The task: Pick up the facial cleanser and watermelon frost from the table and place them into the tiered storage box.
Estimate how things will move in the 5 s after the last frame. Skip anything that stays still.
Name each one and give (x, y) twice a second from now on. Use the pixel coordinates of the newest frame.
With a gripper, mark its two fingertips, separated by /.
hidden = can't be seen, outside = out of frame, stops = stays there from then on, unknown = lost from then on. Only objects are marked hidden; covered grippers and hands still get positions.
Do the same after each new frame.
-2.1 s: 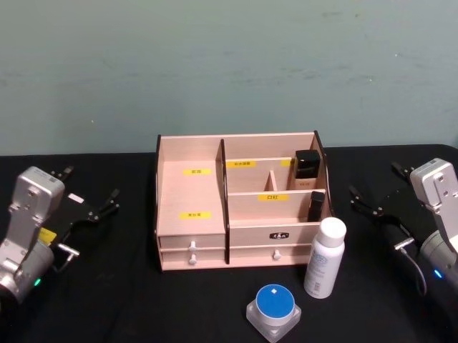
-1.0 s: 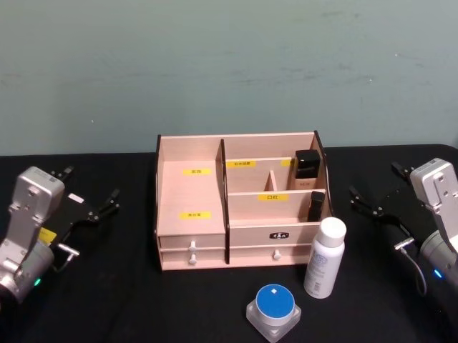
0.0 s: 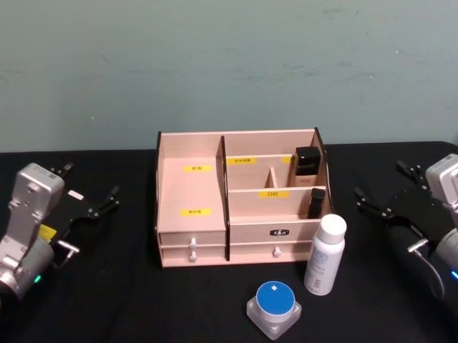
robot's right gripper: (361, 190)/(401, 164) (351, 197)/(392, 166) (326, 221)/(366, 187) (320, 237)/(359, 205) (320, 245)/(357, 215) (309, 246)/(344, 217) (300, 246)/(334, 217) (298, 245)/(332, 216) (299, 245)/(333, 216) (305, 239)/(326, 221) (305, 238)/(325, 221)

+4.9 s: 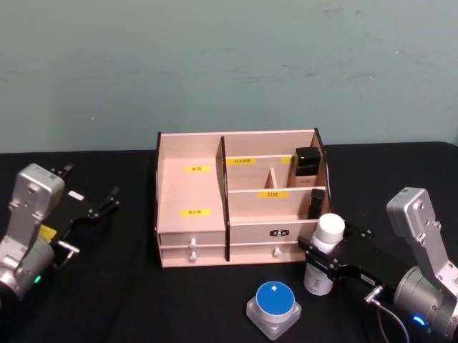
white facial cleanser bottle: (324, 254) (320, 255) (317, 239) (310, 196) (288, 165) (266, 138) (254, 134) (245, 152) (246, 155) (247, 152) (245, 150)
robot's right gripper: (305, 238)/(325, 221) (301, 239)/(321, 221) (297, 224)/(317, 204) (289, 182)/(309, 161) (264, 148)/(284, 127) (243, 123)/(262, 103) (233, 118)/(251, 100) (224, 136)/(242, 117) (224, 141)/(242, 122) (226, 136)/(244, 118) (223, 134)/(242, 116)

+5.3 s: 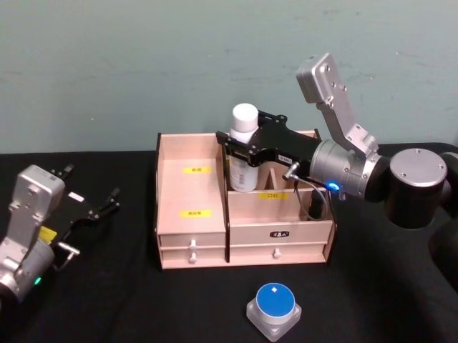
white facial cleanser bottle: (244, 148) (245, 147) (247, 146) (247, 146) (246, 149) (245, 154) (246, 161) (248, 164) stops
robot's right gripper: (222, 131)/(240, 114) (222, 127)/(241, 109) (224, 126)/(242, 109) (226, 129)/(244, 112) (225, 132)/(242, 116) (224, 138)/(241, 122) (223, 140)/(242, 122) (220, 145)/(248, 118) (222, 127)/(251, 97) (235, 122)/(265, 87) (258, 172)/(286, 134)

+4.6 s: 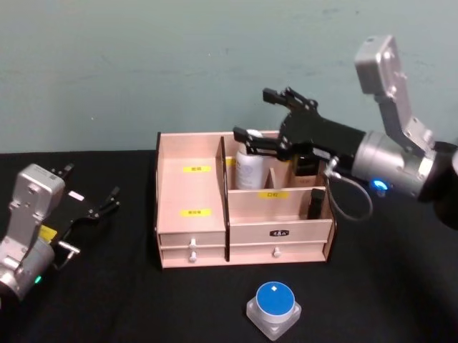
robot's right gripper: (239, 130)/(268, 93) (259, 183)/(287, 144) (255, 241)/(282, 201) (251, 262)/(277, 222) (250, 275)/(275, 235) (242, 297)/(267, 257) (238, 308)/(263, 267) (256, 309)/(282, 270) (273, 306)/(300, 271) (274, 302)/(301, 269) (264, 304)/(290, 271)

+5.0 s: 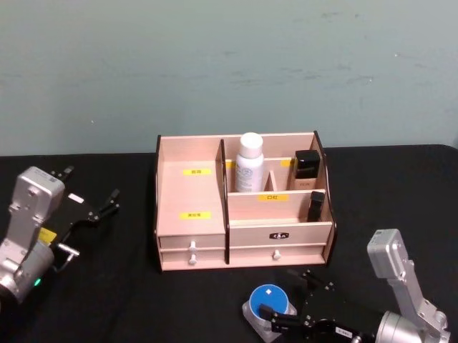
cream jar with blue lid: (269, 312) (272, 308) (273, 307) (273, 307) (274, 306) (275, 304) (272, 305) (273, 307) (275, 300) (269, 272) (252, 235)
robot's right gripper: (264, 304)/(290, 271) (256, 307)/(281, 272) (259, 307)/(285, 272) (261, 309)/(287, 275) (257, 310)/(283, 277) (256, 310)/(282, 278) (257, 313)/(282, 281) (258, 309)/(279, 283) (260, 304)/(280, 278) (256, 271)/(278, 244) (234, 229)/(256, 204)

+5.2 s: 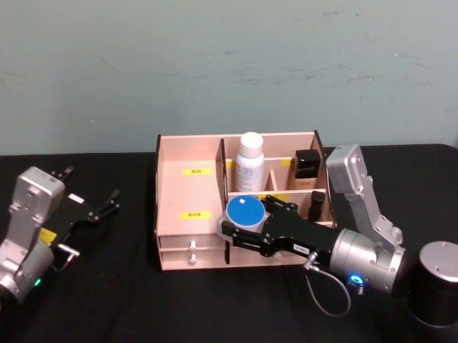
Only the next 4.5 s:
cream jar with blue lid: (243, 221) (230, 209) (219, 198) (209, 193) (201, 195) (198, 198) (195, 201) stops
robot's right gripper: (227, 219)/(249, 195) (214, 208)/(237, 185) (204, 199)/(227, 177) (192, 192)/(216, 172) (183, 198)/(206, 177) (179, 202)/(202, 181) (178, 205)/(201, 183) (179, 202)/(201, 182) (179, 201)/(202, 181) (176, 204)/(205, 178)

